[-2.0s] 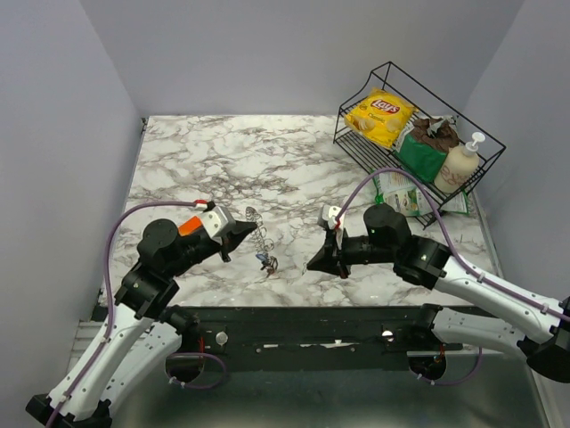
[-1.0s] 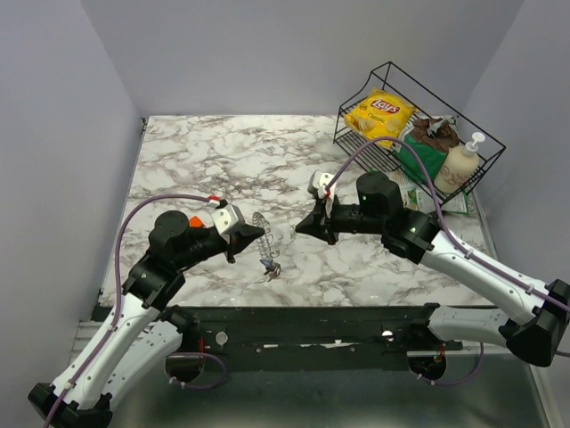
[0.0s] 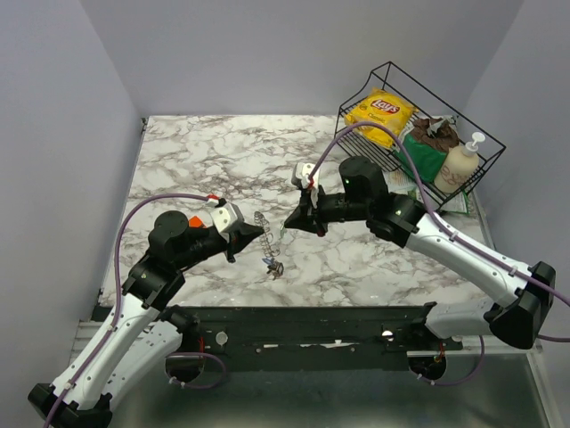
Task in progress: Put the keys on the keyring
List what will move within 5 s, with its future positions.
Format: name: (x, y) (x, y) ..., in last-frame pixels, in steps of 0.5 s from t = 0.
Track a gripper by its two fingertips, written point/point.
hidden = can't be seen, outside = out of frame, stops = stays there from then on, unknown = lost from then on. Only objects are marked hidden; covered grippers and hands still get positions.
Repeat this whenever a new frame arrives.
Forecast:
green-headed key: (282, 231) (273, 236) (270, 240) stops
robot's right gripper: (284, 224)/(284, 224) (276, 231)/(276, 231) (272, 235)/(272, 235) (268, 231)/(268, 231) (268, 233)/(268, 233) (267, 231)/(267, 231) (266, 231)/(266, 231) (267, 230)/(267, 230) stops

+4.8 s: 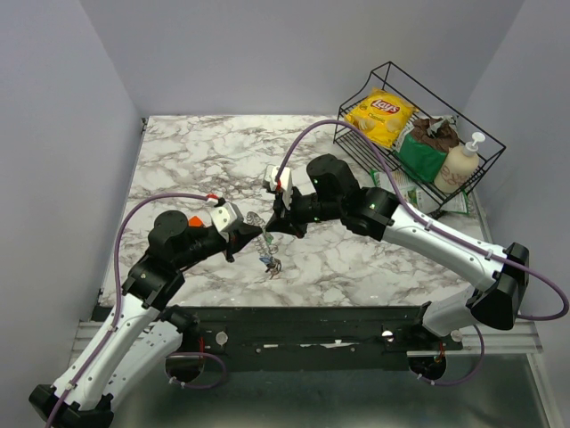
metal keyring with rings and keys: (262, 242) (263, 241) (262, 242) (267, 247) (273, 255) (274, 252) stops
green-headed key: (269, 236) (268, 238) (267, 238) (273, 244) (277, 250) (278, 249) (278, 248) (279, 249) (280, 251) stops
robot's left gripper: (263, 230)/(263, 230) (263, 230)/(263, 230) (264, 231)/(264, 231) (265, 232)/(265, 232) (272, 241)/(272, 241) (274, 241)/(274, 241) (275, 241)/(275, 241) (275, 240)/(275, 240) (274, 240)/(274, 240) (275, 240)/(275, 240) (272, 226)/(276, 244)
robot's right gripper: (267, 226)/(267, 226) (270, 229)/(270, 229) (272, 233)/(274, 226) (288, 249)/(294, 214) (292, 260)/(290, 226) (283, 260)/(279, 235) (278, 254)/(275, 235) (276, 248)/(275, 239) (276, 241)/(276, 241) stops

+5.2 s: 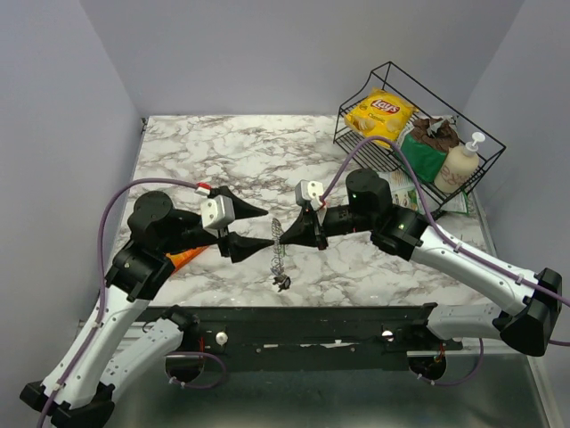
metal keyring with rings and keys: (278, 251) (281, 254) (286, 258) (287, 258) (287, 256) (289, 256) (289, 255) (289, 254) (288, 254) (284, 250) (285, 248)
green-headed key: (284, 251) (288, 254) (292, 258) (294, 257) (294, 256) (295, 256) (295, 255) (295, 254) (296, 252) (293, 247) (294, 243)
robot's left gripper: (270, 214)/(276, 240) (275, 217)/(282, 243) (283, 235)/(287, 252) (285, 237)/(288, 248) (281, 231)/(285, 247) (287, 232)/(289, 242) (289, 236)/(290, 243) (292, 242)/(292, 242) (292, 242)/(292, 242) (289, 240)/(289, 240) (290, 236)/(290, 236)
robot's right gripper: (279, 240)/(279, 240) (282, 244)/(282, 244) (287, 248)/(287, 248) (288, 247)/(288, 247) (289, 246)/(289, 246) (291, 246)/(291, 246) (291, 245)/(291, 245) (291, 244)/(291, 244) (292, 245)/(291, 241) (299, 241)/(303, 213) (307, 231)/(310, 208)

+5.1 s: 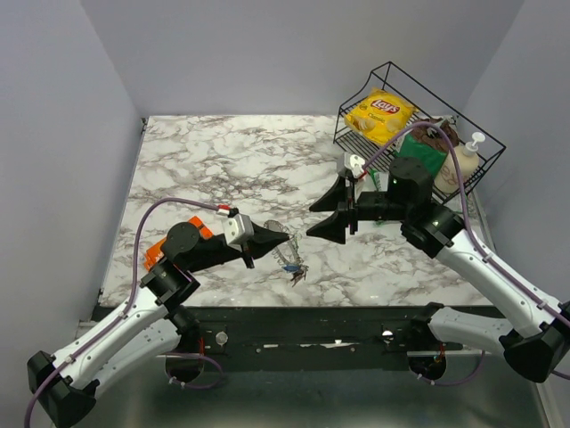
robot's right gripper: (307, 230)/(309, 209) (300, 226)/(301, 213) (297, 233)/(297, 225) (297, 230)/(297, 230) (297, 232)/(297, 232) (296, 234)/(296, 234) (295, 234)/(295, 234) (294, 235)/(294, 235) (293, 236)/(293, 236) (297, 244)/(297, 235) (311, 254)/(309, 226)

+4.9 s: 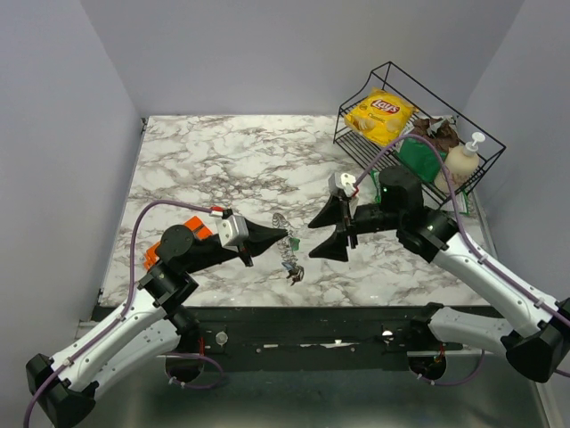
metal keyring with rings and keys: (286, 244) (289, 247) (289, 246) (290, 251) (289, 251) (292, 247) (292, 248) (296, 253) stops
green-headed key: (295, 243) (299, 244) (297, 244) (299, 249) (297, 246) (298, 248) (298, 247) (301, 252) (303, 252) stops
robot's left gripper: (288, 232)/(288, 232) (291, 235)/(291, 235) (292, 236)/(292, 236) (292, 237)/(292, 237) (292, 237)/(292, 237) (289, 220)/(292, 235) (290, 220)/(295, 239) (289, 230)/(294, 247) (293, 236)/(296, 245) (298, 239)/(298, 242) (298, 241)/(298, 241)
robot's right gripper: (309, 253)/(308, 227) (304, 248)/(300, 224) (296, 248)/(292, 232) (295, 247)/(292, 236) (293, 241)/(293, 241) (293, 239)/(293, 239) (294, 237)/(294, 237) (297, 244)/(297, 244) stops

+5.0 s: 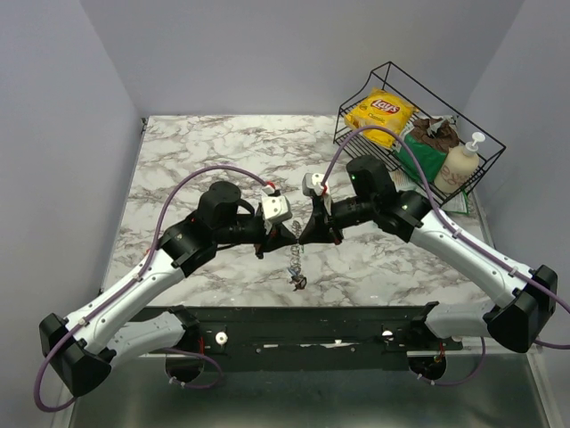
metal keyring with rings and keys: (296, 252) (287, 248) (290, 245) (297, 243) (293, 243) (290, 243) (292, 243) (291, 242) (288, 241) (287, 241) (293, 245)
green-headed key: (303, 248) (299, 245) (302, 238) (301, 235) (299, 235) (298, 235) (299, 236) stops
robot's left gripper: (298, 241)/(298, 241) (292, 240)/(292, 240) (295, 232)/(295, 232) (297, 230)/(297, 230) stops
robot's right gripper: (298, 241)/(298, 241) (303, 241)/(304, 219) (305, 236)/(307, 214) (303, 233)/(303, 226) (302, 230)/(302, 230) (301, 232)/(301, 232) (302, 232)/(302, 232) (300, 230)/(300, 230) (298, 231)/(298, 231) (296, 232)/(296, 232) (294, 246)/(295, 236)

